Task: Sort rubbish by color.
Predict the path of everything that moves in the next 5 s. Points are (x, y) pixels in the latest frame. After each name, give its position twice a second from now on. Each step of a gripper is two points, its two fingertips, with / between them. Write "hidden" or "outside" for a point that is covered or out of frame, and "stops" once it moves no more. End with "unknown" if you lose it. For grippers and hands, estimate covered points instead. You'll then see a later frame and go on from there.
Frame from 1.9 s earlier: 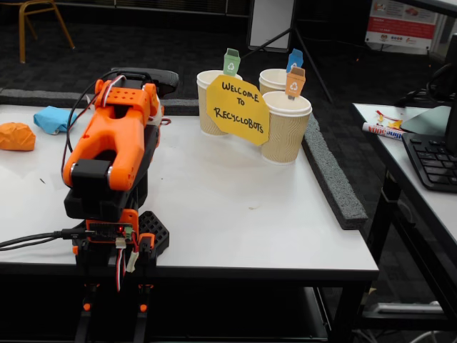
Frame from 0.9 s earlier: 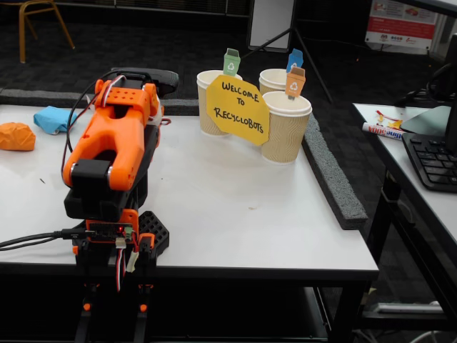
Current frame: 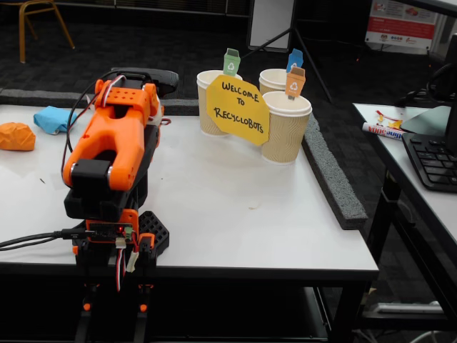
orange robot gripper: (139, 152)/(139, 146) (139, 152)/(139, 146) (139, 152)/(139, 146) (139, 152)/(139, 146) (141, 141)/(142, 135) (147, 114)/(147, 107) (152, 87)/(153, 80) (120, 76)/(120, 69) (82, 73)/(81, 65) (83, 74)/(82, 65) (105, 92)/(104, 75)

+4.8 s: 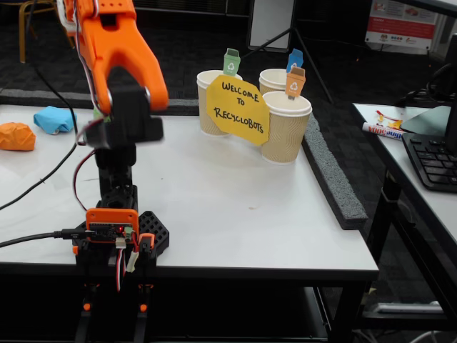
green crumpled paper: (111, 116) (111, 116) (111, 116) (111, 116) (110, 116) (118, 115) (132, 102) (148, 74) (164, 46) (180, 34) (197, 44)
orange robot gripper: (96, 74)/(95, 61) (118, 119)/(116, 97) (118, 121)/(117, 99) (119, 126)/(117, 102) (108, 125)/(109, 106) (111, 124)/(113, 108) (124, 112)/(124, 98) (136, 83)/(137, 70) (149, 56)/(152, 40) (160, 46)/(166, 27) (181, 52)/(186, 31)

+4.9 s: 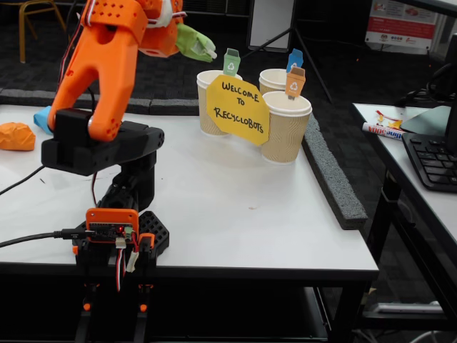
green crumpled paper: (195, 43) (207, 48) (210, 43) (211, 36) (212, 37) (225, 51) (226, 53) (227, 56) hidden hidden hidden
orange robot gripper: (179, 51)/(184, 31) (192, 55)/(197, 34) (196, 50)/(201, 28) (196, 43)/(203, 20) (197, 44)/(204, 21) (211, 59)/(216, 39) (211, 61)/(217, 43) (212, 64)/(218, 46) (212, 64)/(223, 35) (206, 58)/(214, 32) (199, 50)/(202, 32)

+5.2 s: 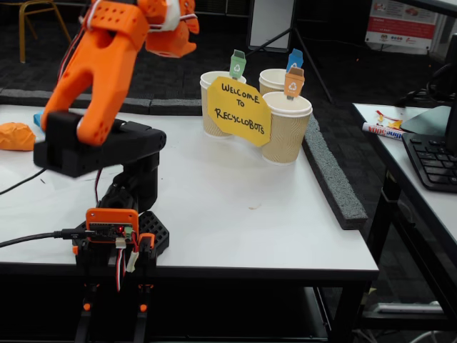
orange robot gripper: (196, 47)/(198, 31) (190, 47)/(192, 31) (160, 53)/(161, 37) (115, 64)/(114, 47) (74, 86)/(70, 69) (56, 111)/(49, 95) (51, 134)/(43, 119) (41, 144)/(28, 126) (32, 148)/(12, 120) (38, 145)/(20, 116) (59, 130)/(50, 106)

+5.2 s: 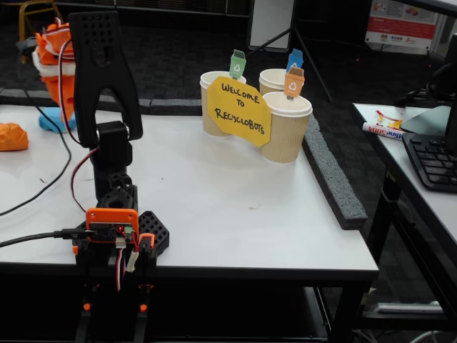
blue crumpled paper: (58, 119) (57, 118) (65, 116) (70, 114) (71, 113) (71, 113) (71, 113) (71, 112) (70, 112) (71, 112) (81, 109)
orange robot gripper: (68, 124)/(61, 101) (68, 124)/(62, 103) (74, 123)/(70, 105) (82, 94)/(78, 80) (84, 75)/(81, 61) (83, 79)/(79, 63) (83, 94)/(78, 72) (80, 103)/(75, 81) (76, 115)/(71, 92) (76, 122)/(71, 102) (84, 115)/(80, 100)

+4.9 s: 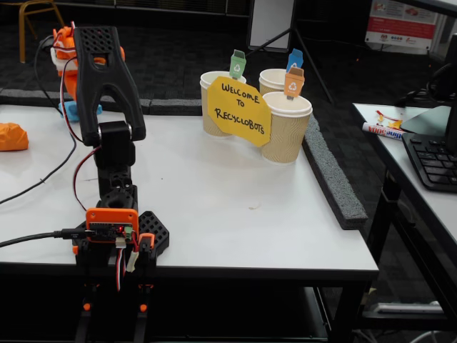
blue crumpled paper: (80, 111) (87, 101) (76, 73) (67, 49) (69, 39) (116, 38) (170, 41) (202, 48) (209, 47) (228, 40) (249, 31)
orange robot gripper: (83, 117)/(79, 101) (88, 107)/(85, 92) (82, 81)/(78, 65) (80, 62)/(74, 43) (85, 59)/(77, 35) (119, 56)/(118, 32) (166, 57)/(168, 33) (199, 60)/(202, 37) (206, 60)/(210, 36) (224, 51)/(229, 29) (244, 41)/(249, 20)

